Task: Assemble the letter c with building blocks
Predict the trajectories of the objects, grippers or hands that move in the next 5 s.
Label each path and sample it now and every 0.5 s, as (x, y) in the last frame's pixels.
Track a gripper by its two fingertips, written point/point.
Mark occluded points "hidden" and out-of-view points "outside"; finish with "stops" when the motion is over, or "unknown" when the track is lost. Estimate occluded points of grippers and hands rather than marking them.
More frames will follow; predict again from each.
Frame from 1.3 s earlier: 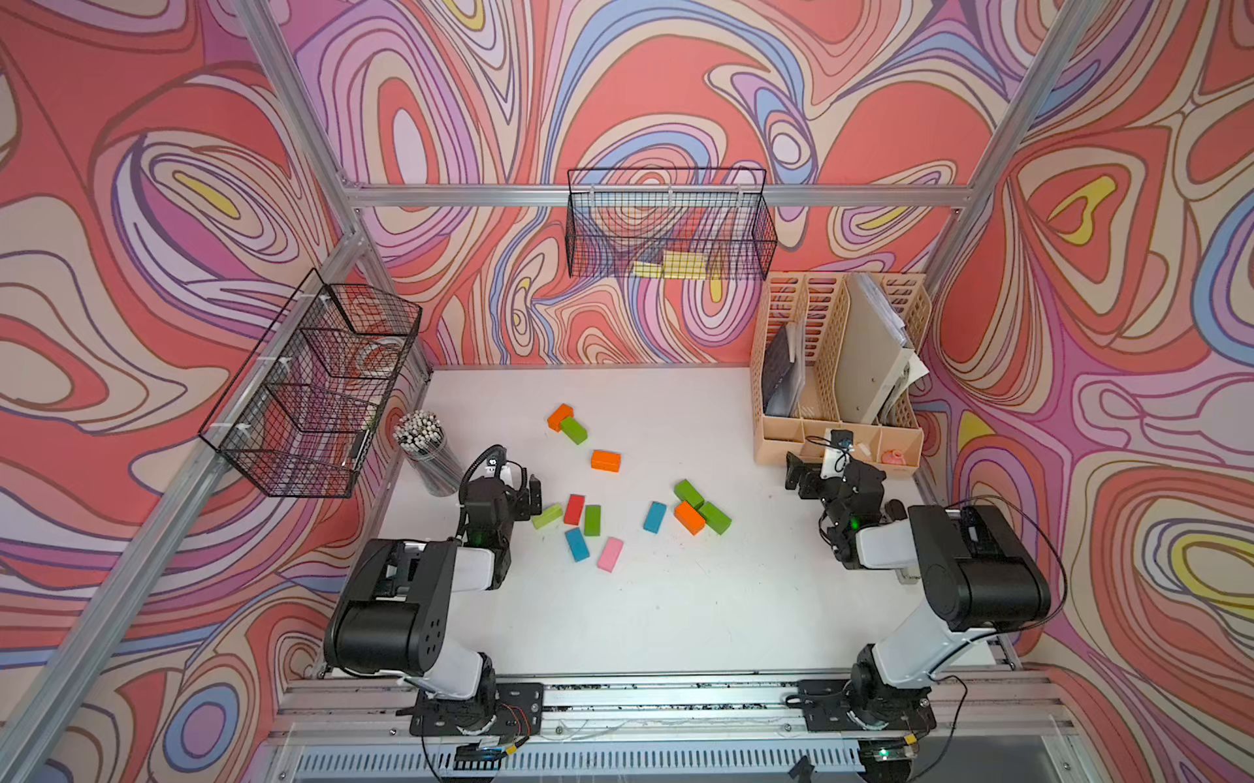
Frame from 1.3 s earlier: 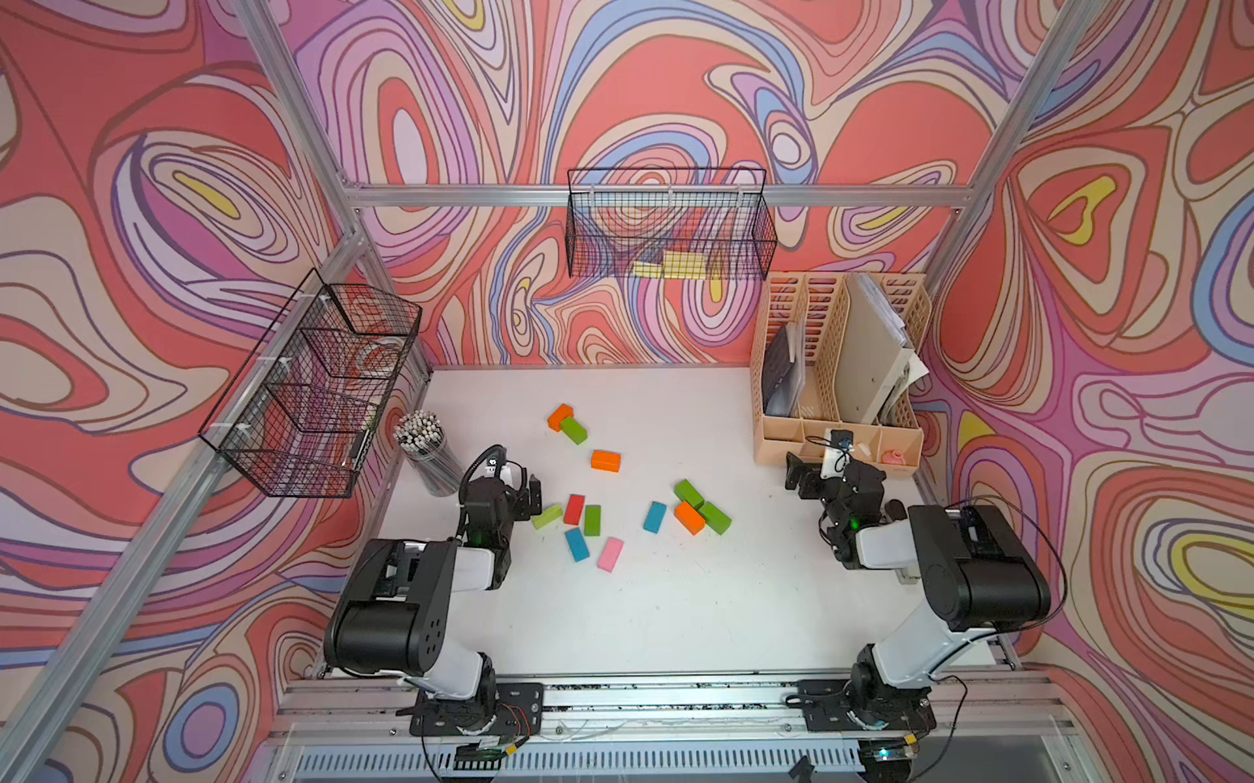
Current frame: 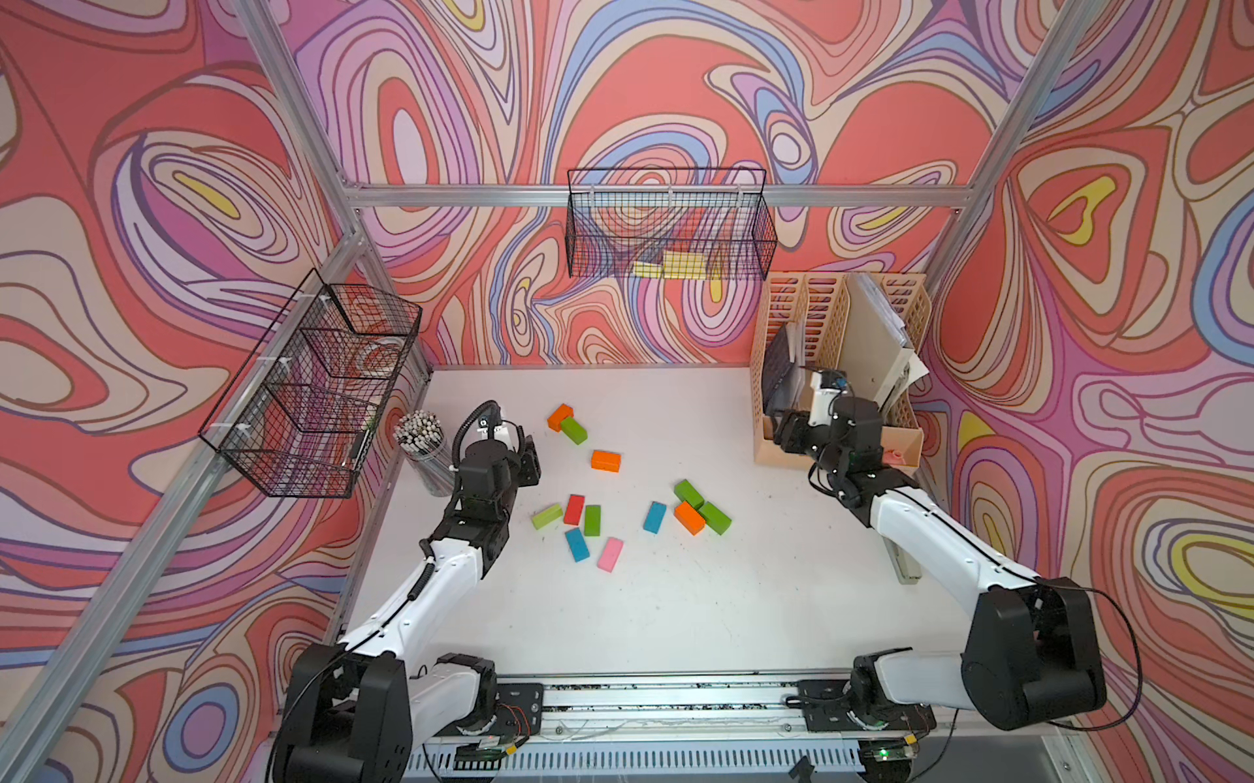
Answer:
light green block: (547, 515) hidden hidden hidden hidden hidden hidden hidden (627, 484) stops
robot's left gripper: (501, 442)/(531, 439) (538, 496)/(561, 493) (533, 515)/(560, 512) (530, 514)/(560, 512) (531, 516)/(557, 514) (538, 519)/(551, 517) (548, 513)/(556, 511) (595, 494)/(601, 492) (626, 497)/(630, 494) (631, 499)/(636, 495) (631, 498)/(641, 490)
robot's right gripper: (771, 411)/(798, 415) (724, 465)/(745, 464) (718, 468)/(745, 467) stops

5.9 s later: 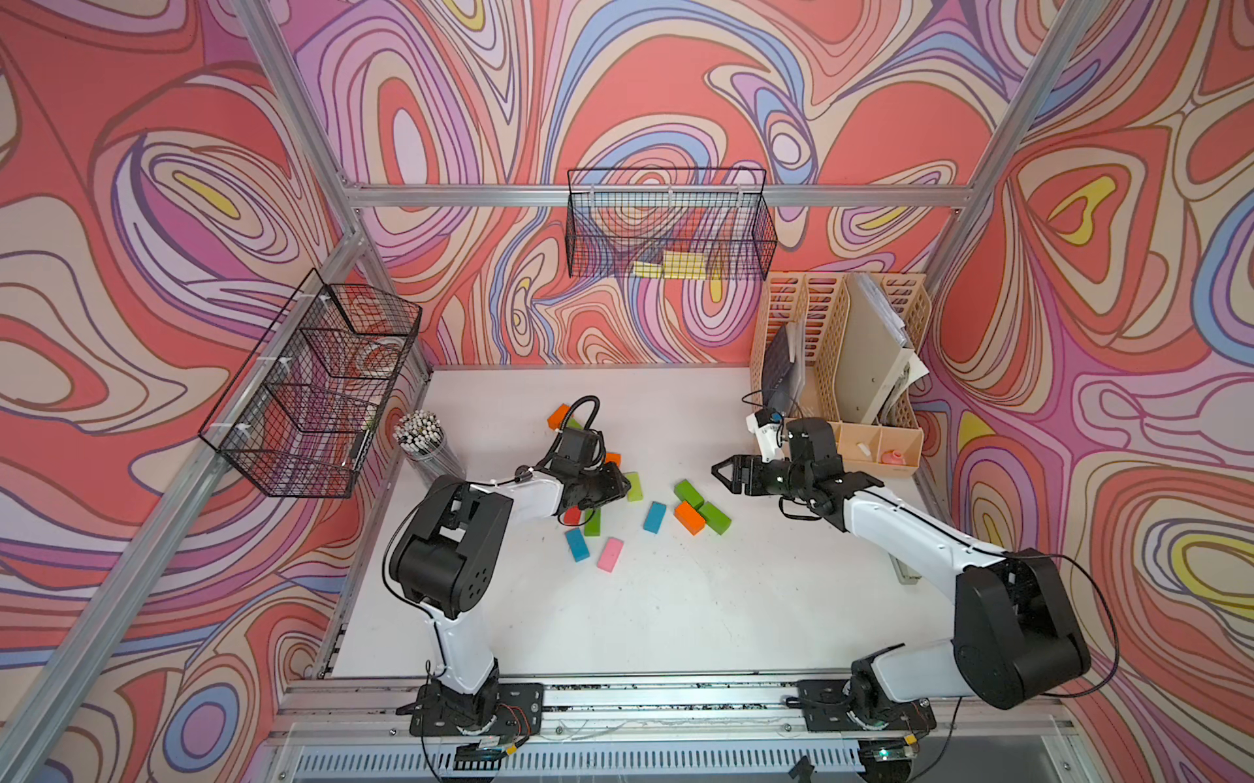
robot's left gripper: (619, 490)/(631, 485) (621, 478)/(633, 474) (620, 483)/(633, 478) (625, 484)/(637, 479) (625, 484)/(638, 479) (627, 482)/(640, 478) (612, 475)/(627, 470) (570, 515)/(590, 509) (575, 524)/(595, 520) (581, 518)/(599, 515) (585, 518)/(602, 515)

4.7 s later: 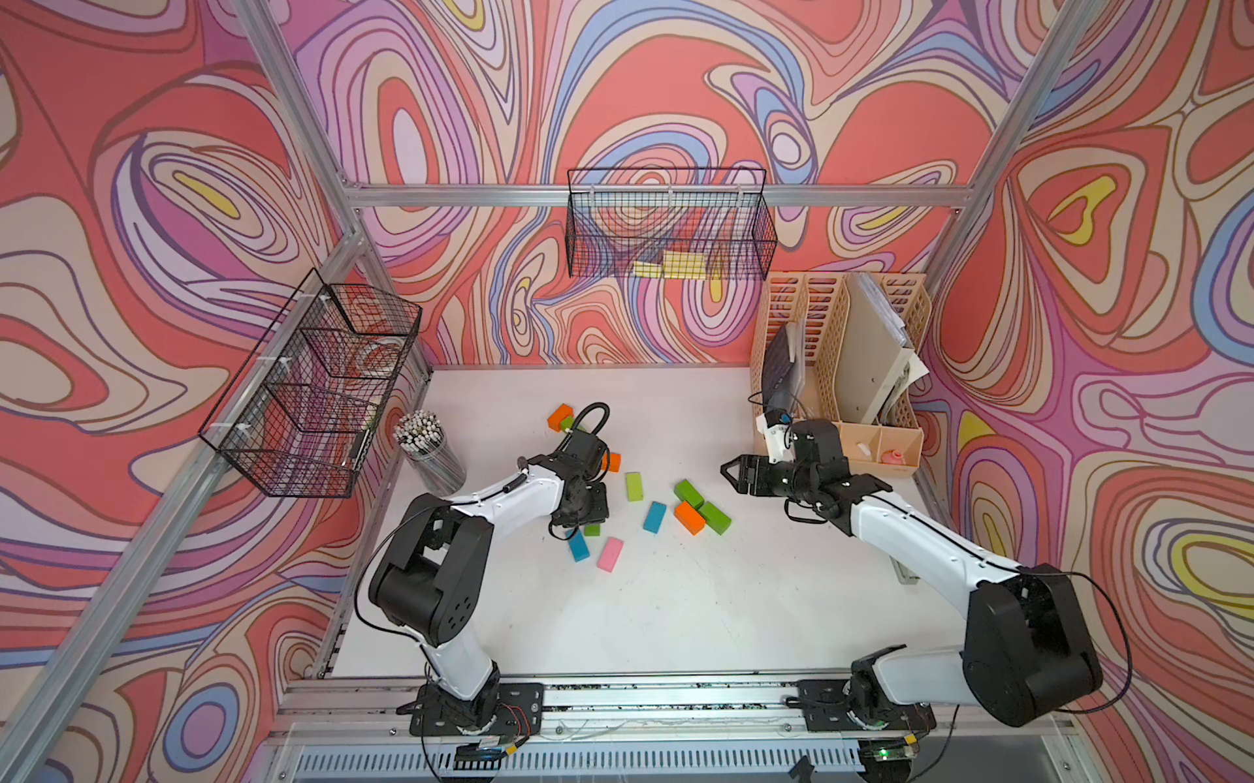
green block: (592, 521) (592, 521) (610, 517) (630, 515) stops
robot's left gripper: (583, 517)/(600, 514) (586, 520)/(604, 518) (604, 516)/(618, 514) (624, 512)/(638, 510) (625, 512)/(639, 511) (627, 513)/(641, 511) (629, 511)/(643, 510) (628, 512)/(645, 510) (626, 503)/(646, 500) (599, 523)/(619, 522) (591, 530)/(611, 528)
robot's right gripper: (721, 469)/(748, 471) (721, 469)/(748, 470) (721, 467)/(748, 468) (722, 466)/(748, 466) (722, 466)/(749, 467) (722, 466)/(749, 466) (722, 466)/(749, 466) (722, 466)/(749, 466) (724, 466)/(748, 467) (693, 480)/(714, 484) (645, 493)/(673, 500)

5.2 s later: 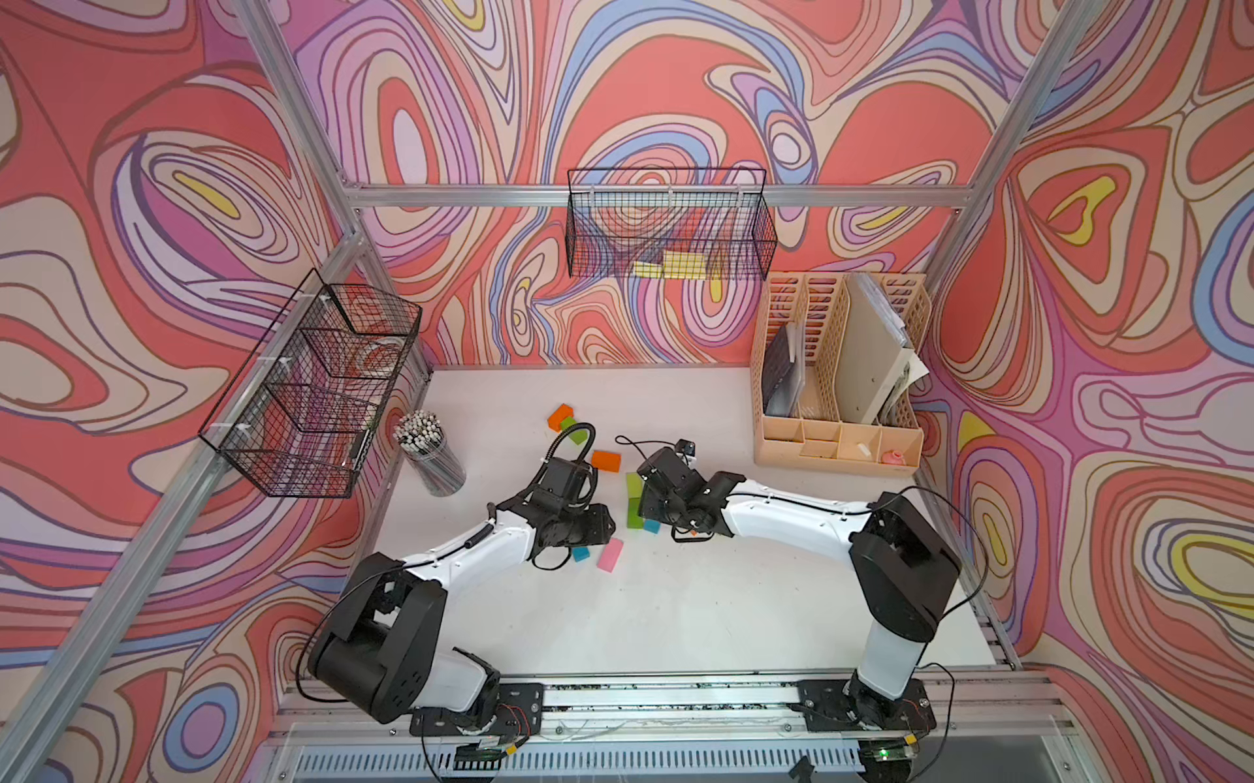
robot's right gripper: (644, 499)/(671, 507) (647, 507)/(668, 514) (642, 506)/(662, 513) (642, 505)/(661, 512) (646, 510)/(663, 516) (648, 508)/(661, 512) (652, 534)/(653, 534) (650, 534)/(650, 534) (654, 522)/(655, 522) (651, 520)/(663, 522) (642, 514)/(668, 515)

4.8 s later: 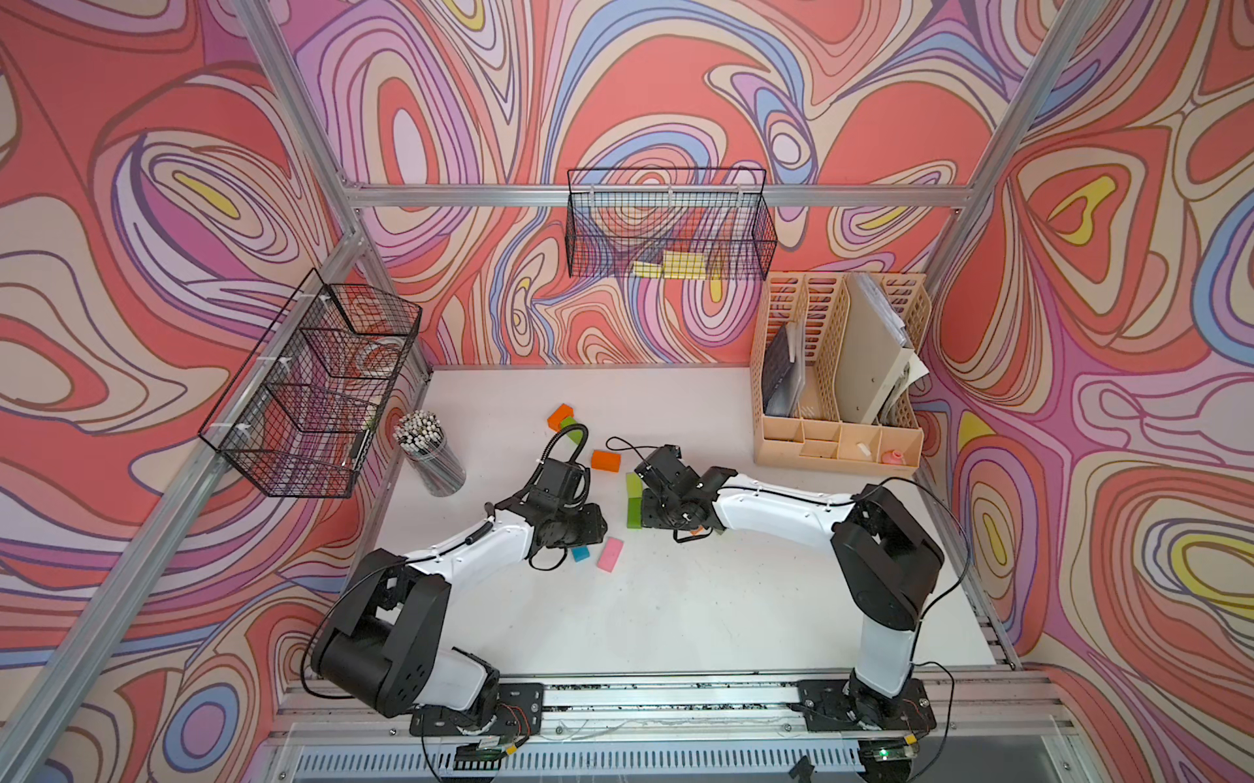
robot's right gripper: (643, 512)/(666, 514) (646, 521)/(671, 520) (647, 521)/(671, 521) (648, 519)/(671, 519) (650, 511)/(668, 511) (651, 493)/(665, 492) (655, 471)/(666, 464) (661, 455)/(666, 444) (657, 452)/(660, 441) (652, 462)/(654, 451) (647, 466)/(649, 456)

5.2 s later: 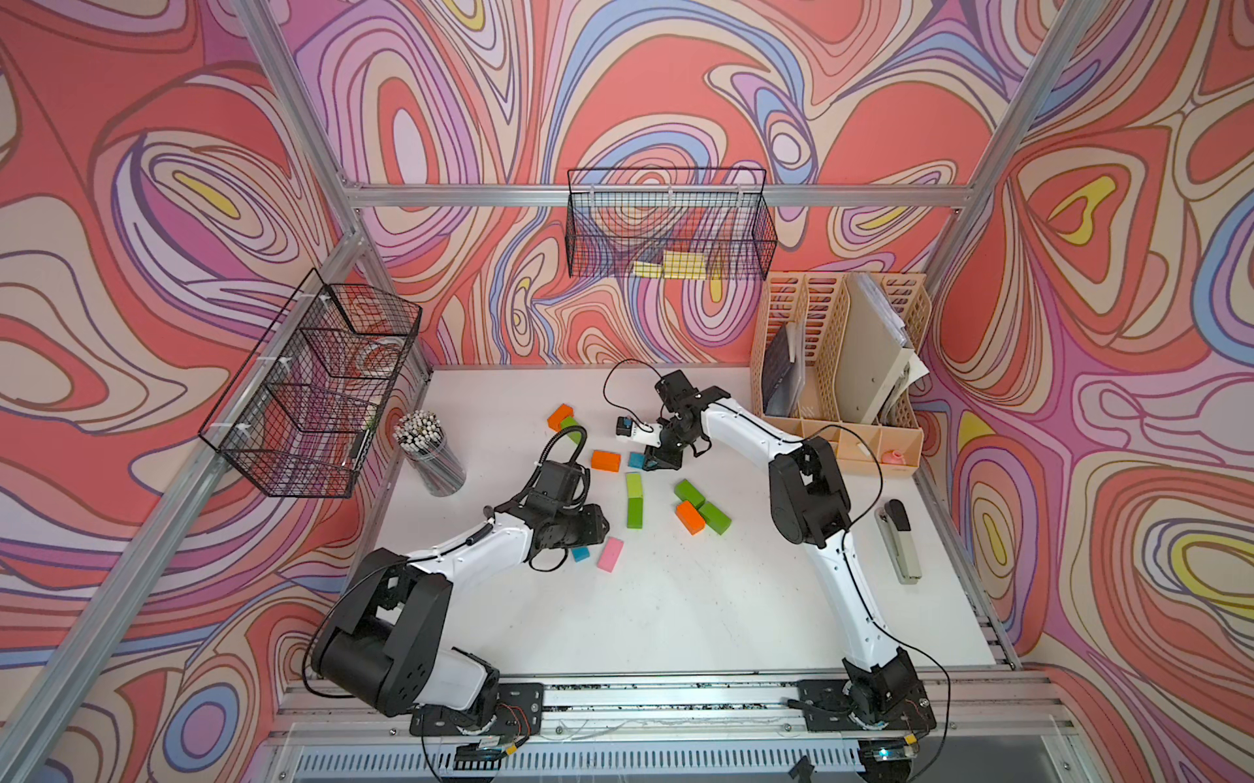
robot's left gripper: (590, 530)/(608, 527) (589, 530)/(607, 527) (589, 529)/(607, 526) (589, 529)/(607, 526) (589, 529)/(606, 525) (588, 528)/(606, 525) (588, 528)/(606, 525) (587, 528)/(605, 525) (586, 527)/(604, 524) (576, 530)/(596, 526) (554, 536)/(583, 530)
robot's right gripper: (646, 467)/(647, 457) (645, 472)/(648, 457) (647, 470)/(648, 459) (649, 473)/(649, 461) (648, 473)/(648, 461) (647, 473)/(647, 461) (646, 473)/(647, 460) (644, 478)/(645, 450) (647, 478)/(648, 449) (651, 449)/(666, 431) (651, 460)/(685, 447)

